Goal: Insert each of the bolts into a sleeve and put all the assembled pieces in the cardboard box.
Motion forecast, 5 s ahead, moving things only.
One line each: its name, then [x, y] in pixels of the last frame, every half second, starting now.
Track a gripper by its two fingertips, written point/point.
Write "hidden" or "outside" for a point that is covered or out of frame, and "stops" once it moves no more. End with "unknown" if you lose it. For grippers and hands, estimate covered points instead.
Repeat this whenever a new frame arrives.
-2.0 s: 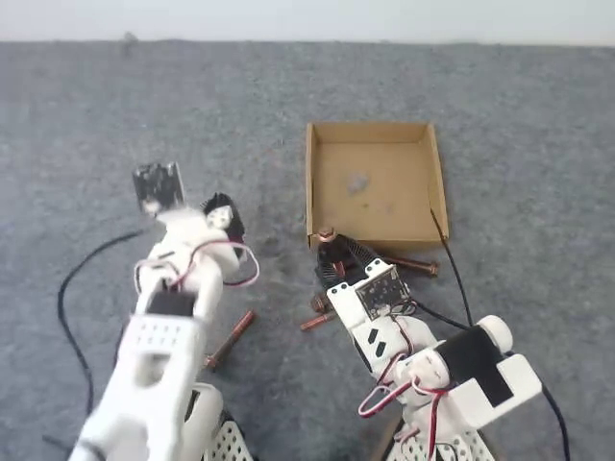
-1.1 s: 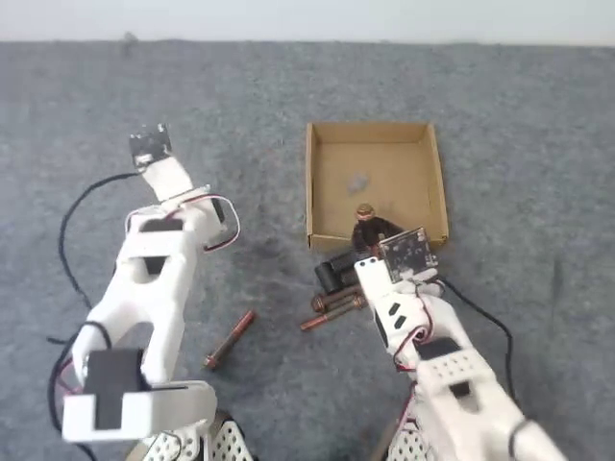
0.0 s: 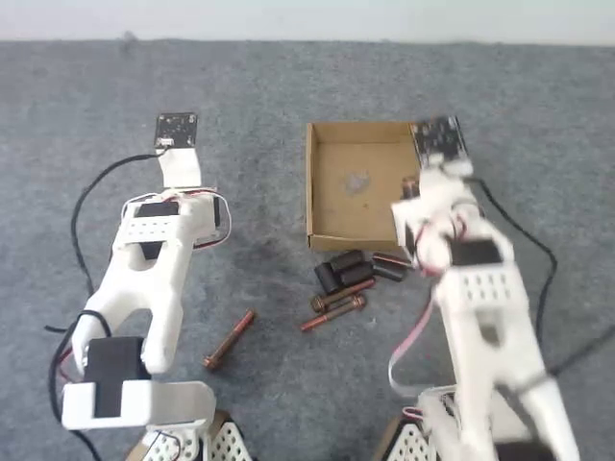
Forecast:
copper bolt: [413, 200] [407, 190] hidden hidden hidden [414, 191] [413, 190] [412, 189] [411, 188] hidden [381, 198]
black sleeve: [411, 195] hidden hidden hidden hidden [411, 184] [411, 183] [410, 181] [409, 180] hidden [377, 190]
black sleeve: [388, 270] [388, 270] [388, 270] [388, 270] [388, 270] hidden hidden hidden hidden hidden [493, 322]
right gripper: [403, 199]/[421, 194] [398, 183]/[417, 180] [400, 196]/[421, 190] [402, 209]/[425, 200] [397, 236]/[420, 223] [385, 275]/[403, 255] [381, 276]/[398, 255] [378, 277]/[392, 255] [379, 275]/[390, 258] [418, 278]/[428, 262] [497, 292]/[517, 282]

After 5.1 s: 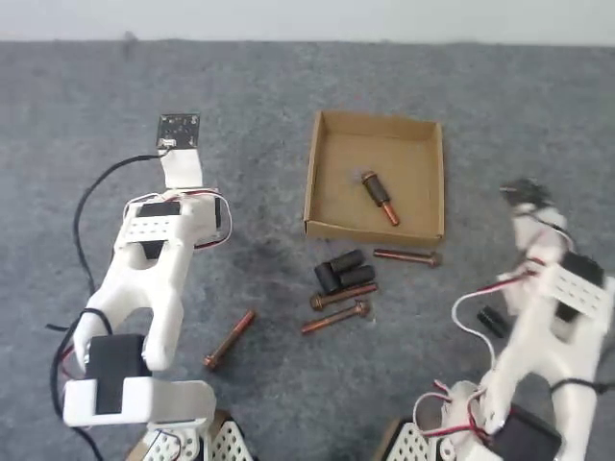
left gripper: [182, 215]/[201, 215] [182, 215]/[201, 215] [182, 215]/[201, 215] [182, 215]/[201, 215] [182, 215]/[201, 215] [182, 215]/[201, 215] [215, 224]/[232, 228] [298, 246]/[310, 259] [381, 268]/[387, 291] [407, 251]/[412, 275] [410, 247]/[415, 269]
right gripper: [514, 295]/[536, 286] [536, 303]/[560, 300] [496, 314]/[519, 302] [484, 328]/[505, 312] [490, 325]/[507, 312] [525, 333]/[540, 324] [573, 347]/[590, 341] outside outside outside outside

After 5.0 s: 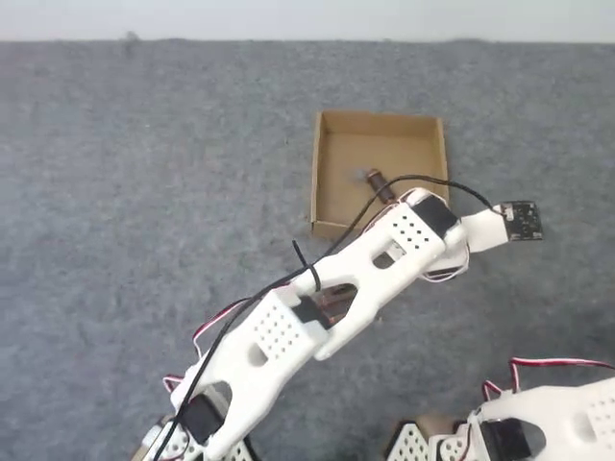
black sleeve: hidden hidden hidden hidden hidden hidden hidden [373, 206] [363, 173] [366, 185] [367, 209]
left gripper: [410, 247]/[415, 269] [406, 254]/[408, 264] [385, 231]/[390, 240] [365, 208]/[372, 215] [256, 226]/[265, 230] [171, 246]/[182, 246] [162, 253]/[172, 251] [162, 255]/[173, 253] [162, 255]/[173, 253] [162, 252]/[173, 250] [160, 234]/[171, 232]
right gripper: outside outside outside outside outside [545, 285]/[563, 290] [430, 243]/[449, 240] [362, 204]/[382, 197] [350, 169]/[373, 162] [354, 181]/[376, 174] [355, 205]/[378, 197]

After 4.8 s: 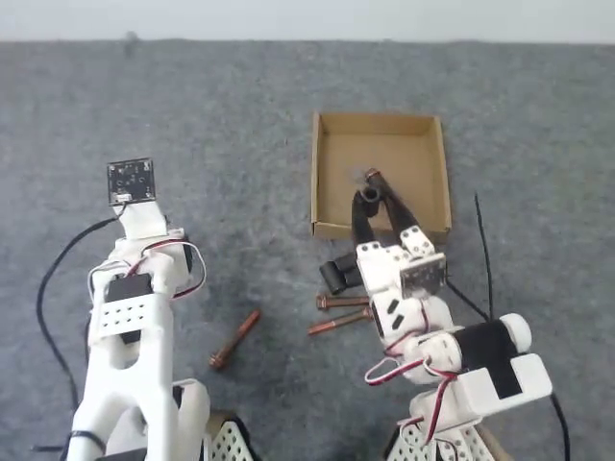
copper bolt: hidden hidden hidden [322, 164] [351, 159] [361, 181] [363, 185] [363, 187] [364, 191] [364, 199] [365, 206]
black sleeve: [370, 201] [363, 221] [362, 221] [361, 222] [361, 222] [361, 222] [361, 225] [361, 226] stops
left gripper: [161, 248]/[172, 246] [159, 213]/[169, 211] [237, 184]/[248, 185] [315, 155]/[328, 158] [345, 151]/[358, 155] [356, 176]/[369, 180] [356, 178]/[370, 183] [357, 180]/[370, 184] [357, 184]/[370, 188] [358, 190]/[371, 195] [358, 197]/[372, 202]
right gripper: [358, 197]/[381, 189] [351, 216]/[373, 208] [350, 217]/[372, 209] [350, 217]/[372, 209] [350, 217]/[372, 210] [350, 218]/[372, 211] [350, 223]/[371, 217] [350, 225]/[371, 219] stops

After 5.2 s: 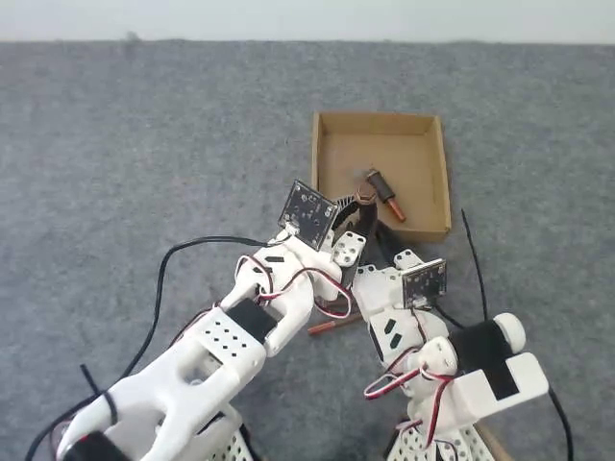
copper bolt: [365, 208] [366, 221] [366, 239] [367, 238] [369, 239] [371, 239] [382, 231] [396, 215] [417, 186] hidden [415, 181]
black sleeve: [364, 230] [364, 232] [366, 236] [367, 236] [369, 236] [371, 236] [381, 228] [395, 212] [416, 181] hidden [417, 187]
left gripper: [358, 200]/[372, 205] [350, 211]/[366, 219] [343, 220]/[370, 257] [326, 228]/[360, 263] [252, 232]/[273, 249] [177, 235]/[185, 235] [179, 254]/[186, 254] stops
right gripper: [353, 229]/[375, 222] [353, 229]/[376, 223] [353, 228]/[376, 223] [355, 228]/[378, 222] [357, 228]/[380, 222] [358, 228]/[382, 222] [369, 218]/[394, 213] [382, 206]/[407, 201] [403, 179]/[426, 173] stops

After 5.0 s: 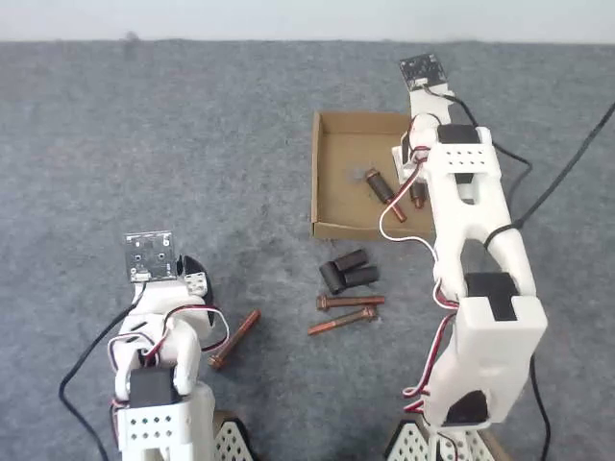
copper bolt: [415, 181] hidden hidden [399, 181] stops
black sleeve: [417, 187] hidden hidden [401, 187] stops
black sleeve: [351, 260] [351, 260] [351, 260] [351, 260] [351, 260] hidden hidden hidden hidden hidden [369, 258]
black sleeve: [361, 277] [361, 277] [361, 277] [361, 277] [361, 277] [361, 277] hidden hidden hidden [378, 283] [378, 283]
left gripper: [180, 256]/[186, 256] [180, 256]/[186, 256] [180, 256]/[186, 256] [180, 256]/[186, 256] [180, 256]/[186, 256] [180, 256]/[186, 256] [180, 256]/[186, 256] [180, 256]/[186, 256] [180, 256]/[186, 256] [183, 256]/[190, 256] [197, 255]/[205, 255]
right gripper: [405, 178]/[430, 172] [388, 183]/[412, 171] [377, 250]/[401, 236] [366, 290]/[389, 274] [350, 282]/[372, 266] [329, 274]/[352, 257] [319, 281]/[342, 263] [321, 283]/[341, 267] [329, 278]/[345, 266] [381, 265]/[399, 259] [454, 274]/[473, 275]

